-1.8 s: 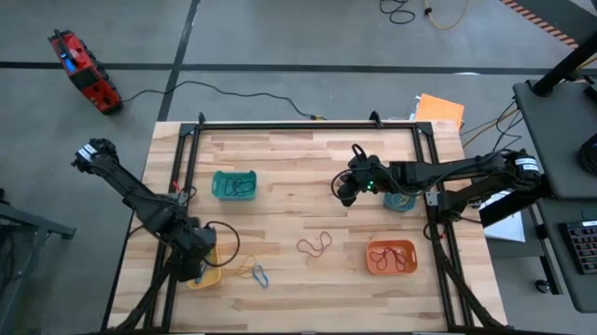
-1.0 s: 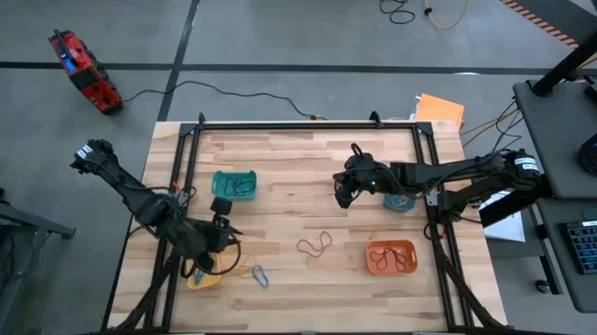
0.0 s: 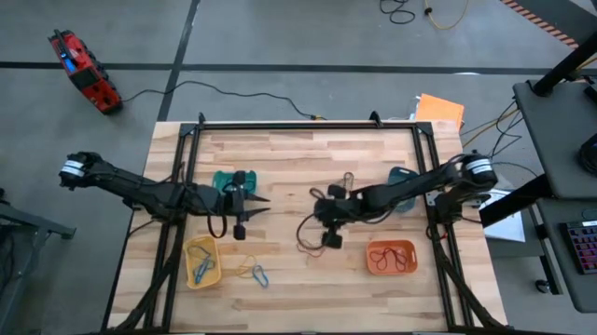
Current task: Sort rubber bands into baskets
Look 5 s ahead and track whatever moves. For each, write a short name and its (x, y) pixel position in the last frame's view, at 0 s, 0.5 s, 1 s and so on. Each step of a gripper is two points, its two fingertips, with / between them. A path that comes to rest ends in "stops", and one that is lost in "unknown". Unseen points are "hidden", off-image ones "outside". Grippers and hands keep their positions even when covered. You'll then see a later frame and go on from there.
robot's left gripper: (270, 202)/(270, 207) (269, 192)/(270, 198) (264, 180)/(265, 185) stops
robot's right gripper: (319, 220)/(319, 220) (311, 242)/(311, 239) (308, 245)/(309, 237) (309, 247)/(309, 239) (313, 246)/(314, 240) (314, 232)/(314, 232) (313, 242)/(313, 240) (317, 252)/(317, 243) (319, 246)/(319, 242) (316, 238)/(316, 238) (313, 235)/(313, 235)

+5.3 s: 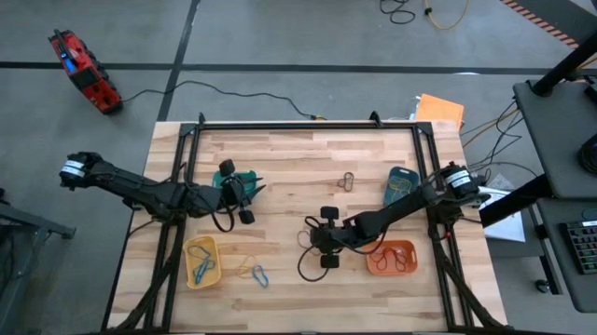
red rubber band: (312, 240) (312, 241) (311, 242) (311, 242) (311, 242) (311, 242) (313, 241) (315, 240) (322, 236) (334, 230) hidden
robot's right gripper: (313, 239)/(314, 236) (316, 240)/(315, 238) (314, 237)/(314, 237) (312, 243)/(312, 243) (309, 252)/(309, 246) (305, 253)/(305, 247) (307, 248)/(307, 248) (309, 244)/(309, 244) (318, 232)/(318, 232) (331, 224)/(331, 224) (360, 234)/(360, 234)

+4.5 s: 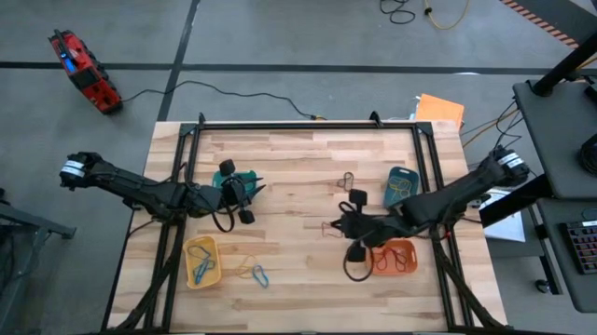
red rubber band: (334, 230) hidden hidden hidden hidden hidden hidden hidden (382, 254) stops
robot's left gripper: (263, 179)/(265, 184) (263, 179)/(265, 184) (263, 179)/(265, 184) (263, 179)/(265, 184) (263, 179)/(265, 184) (263, 179)/(265, 184) (263, 179)/(265, 184) (263, 179)/(265, 184) (264, 178)/(266, 183) (271, 210)/(270, 216) (283, 203)/(283, 208)
robot's right gripper: (331, 224)/(331, 224) (360, 234)/(360, 234) (388, 239)/(388, 239) (401, 250)/(401, 250) (387, 257)/(387, 257) (385, 255)/(385, 255) (386, 255)/(386, 255) (383, 260)/(384, 254) (352, 234)/(354, 224) (325, 219)/(326, 211) (324, 216)/(324, 210)

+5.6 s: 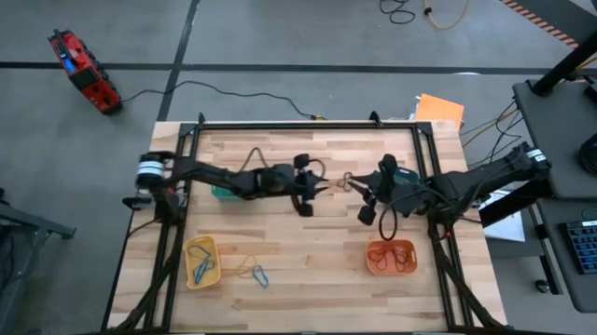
black rubber band: (346, 181) (346, 181) (346, 181) (346, 181) (346, 181) (346, 181) (345, 181) (328, 180) hidden hidden hidden
robot's left gripper: (327, 181)/(328, 186) (337, 179)/(337, 183) (344, 182)/(346, 188) (342, 176)/(345, 185) (342, 179)/(345, 188) (342, 184)/(343, 187) (341, 184)/(341, 184) (327, 176)/(327, 176) (294, 171)/(294, 171) (246, 169)/(246, 169) (230, 173)/(230, 173)

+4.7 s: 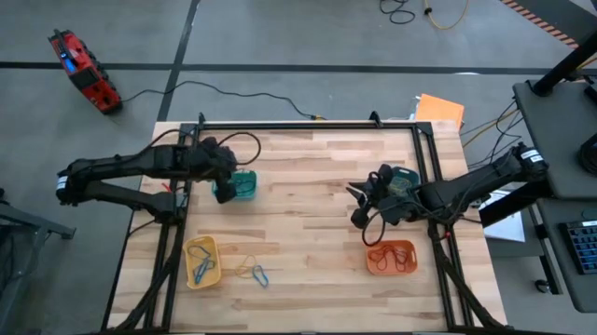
robot's left gripper: (236, 169)/(236, 169) (228, 176)/(228, 176) (233, 180)/(233, 180) (235, 188)/(235, 188) (233, 184)/(233, 184) (230, 187)/(230, 187) (228, 184)/(231, 190) (234, 177)/(238, 185) (243, 212)/(244, 221) (250, 235)/(250, 245) (251, 258)/(252, 267)
robot's right gripper: (347, 187)/(348, 184) (346, 187)/(348, 184) (346, 187)/(348, 185) (346, 187)/(348, 185) (346, 187)/(348, 185) (346, 187)/(348, 185) (345, 189)/(347, 186) (345, 189)/(347, 186) (344, 191)/(346, 188) (343, 197)/(344, 195) (351, 199)/(352, 197)

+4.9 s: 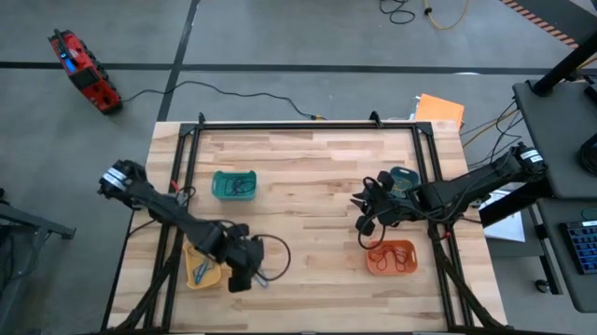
blue rubber band: (260, 276) (260, 276) (260, 276) (260, 276) (260, 276) (260, 276) hidden (219, 266) hidden hidden hidden
robot's left gripper: (251, 257)/(251, 266) (253, 263)/(255, 272) (254, 266)/(256, 274) (253, 267)/(255, 274) (253, 268)/(254, 272) (255, 271)/(255, 271) (250, 266)/(250, 266) (233, 258)/(233, 258) (203, 252)/(203, 252) (198, 250)/(198, 250) (197, 248)/(197, 249)

